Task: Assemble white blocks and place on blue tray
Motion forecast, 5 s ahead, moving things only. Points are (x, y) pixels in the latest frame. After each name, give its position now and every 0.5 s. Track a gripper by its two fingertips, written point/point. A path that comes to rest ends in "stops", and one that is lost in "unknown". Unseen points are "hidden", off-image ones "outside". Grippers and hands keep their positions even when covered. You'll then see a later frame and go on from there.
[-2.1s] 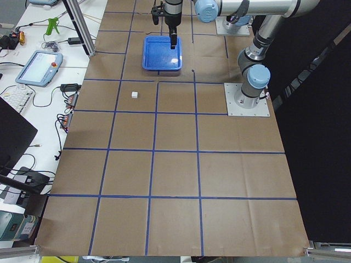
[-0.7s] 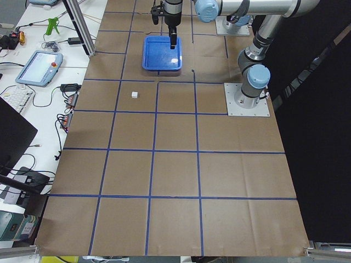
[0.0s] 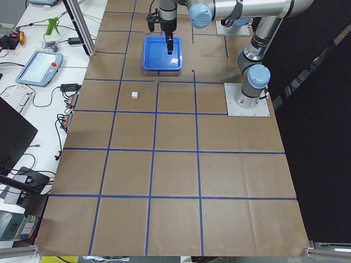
small white block: (134, 95) (134, 95) (134, 95) (134, 95) (134, 95) (136, 92) (142, 78) (149, 64) (155, 55) (159, 54) (163, 55)
robot's left gripper: (170, 55)/(168, 43) (151, 75)/(150, 63) (138, 95)/(138, 83) (135, 101)/(136, 90) (134, 101)/(135, 90) (133, 98)/(134, 93) (135, 82)/(136, 78) (144, 64)/(148, 61) (153, 55)/(158, 54) (158, 56)/(162, 55) (161, 55)/(166, 55)
robot's right gripper: outside outside outside outside outside outside outside (157, 5)/(146, 5) (159, 9)/(149, 10) (163, 14)/(152, 14) (163, 14)/(153, 15)

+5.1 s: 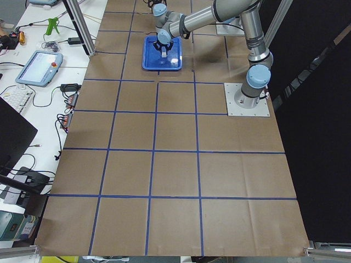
small white block: hidden hidden hidden (154, 8) (153, 10) (155, 18) (158, 31) (161, 40) (162, 46) (163, 48) (163, 49)
robot's left gripper: (162, 55)/(167, 55) (162, 55)/(169, 55) (162, 46)/(175, 44) (171, 40)/(185, 36) (171, 42)/(184, 36) (173, 44)/(182, 35) (174, 44)/(177, 34) stops
robot's right gripper: (163, 14)/(153, 15) (161, 15)/(155, 15) (159, 14)/(155, 14) (156, 7)/(152, 7) (155, 8)/(151, 8) (158, 20)/(153, 20) (162, 33)/(157, 33) (165, 43)/(160, 43) (165, 47)/(161, 47) (166, 49)/(162, 49) (166, 51)/(162, 51)

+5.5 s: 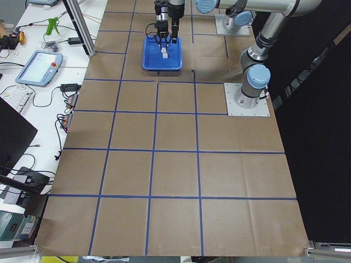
robot's right gripper: (167, 51)/(162, 51) (168, 52)/(163, 53) (168, 53)/(164, 54) (168, 54)/(164, 54) (168, 54)/(164, 54) (169, 54)/(164, 54) (169, 54)/(163, 54) (171, 51)/(159, 51) (166, 44)/(155, 42) (163, 33)/(154, 30) (159, 14)/(152, 9)

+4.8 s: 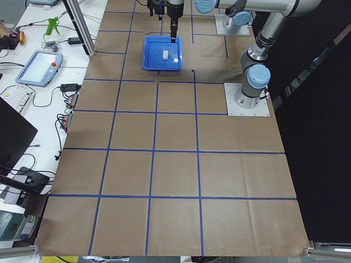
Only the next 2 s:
robot's right gripper: (160, 21)/(152, 17) (160, 6)/outside outside outside outside

